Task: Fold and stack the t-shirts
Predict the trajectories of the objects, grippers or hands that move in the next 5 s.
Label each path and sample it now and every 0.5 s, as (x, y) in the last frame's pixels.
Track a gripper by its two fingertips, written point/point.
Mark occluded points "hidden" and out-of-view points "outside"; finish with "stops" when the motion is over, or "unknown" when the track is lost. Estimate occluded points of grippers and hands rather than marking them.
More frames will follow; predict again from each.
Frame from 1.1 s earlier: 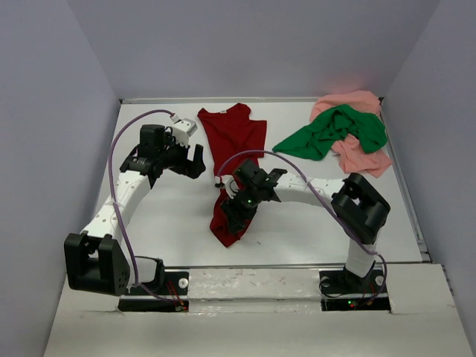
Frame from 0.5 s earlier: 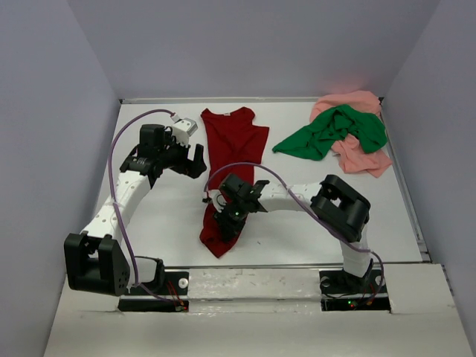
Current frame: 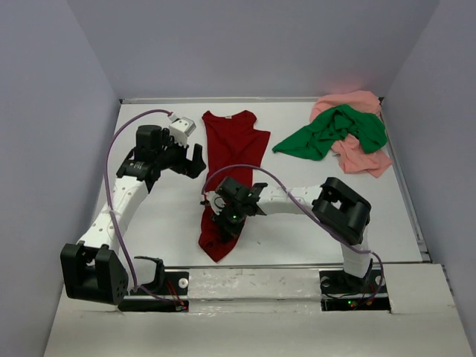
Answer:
dark red t-shirt: (231, 173) (232, 163) (234, 164) (230, 157) (228, 155) (230, 159) stops
robot's left gripper: (186, 155)/(206, 166) (187, 157)/(207, 168) (190, 159)/(208, 170) (191, 162)/(210, 172) (192, 162)/(210, 173) (191, 161)/(210, 172) (188, 169)/(207, 176) (188, 187)/(206, 191) (198, 188)/(214, 194) (197, 187)/(213, 193) (203, 182)/(218, 188)
robot's right gripper: (225, 239)/(225, 239) (230, 177)/(230, 177) (228, 178)/(228, 178) (212, 150)/(212, 150) (208, 166)/(219, 156) (222, 166)/(235, 153) (223, 199)/(234, 189) (226, 203)/(238, 194) (238, 210)/(250, 199) (239, 223)/(250, 214) (231, 220)/(239, 213)

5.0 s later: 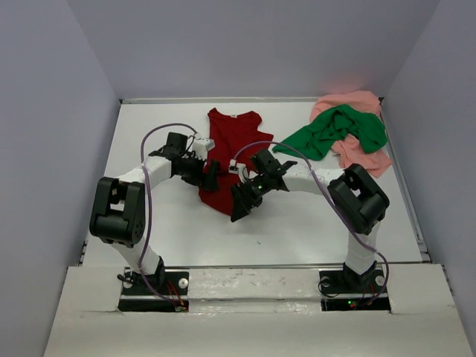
dark red t-shirt: (231, 158) (234, 156) (234, 155) (237, 138) (236, 138) (234, 134) stops
robot's left gripper: (203, 182)/(218, 188) (213, 185)/(219, 188) (217, 183)/(217, 183) (226, 124)/(226, 124) (221, 131)/(236, 135) (206, 128)/(225, 133) (194, 118)/(216, 122) (143, 146)/(168, 143) (144, 152)/(168, 148) (137, 160)/(161, 153) (141, 158)/(165, 153)
robot's right gripper: (231, 220)/(239, 213) (232, 202)/(232, 202) (236, 200)/(236, 200) (242, 135)/(242, 135) (238, 136)/(253, 132) (248, 143)/(263, 138) (258, 139)/(274, 131) (312, 147)/(336, 140) (321, 166)/(343, 163) (329, 161)/(352, 163) (329, 159)/(352, 160)

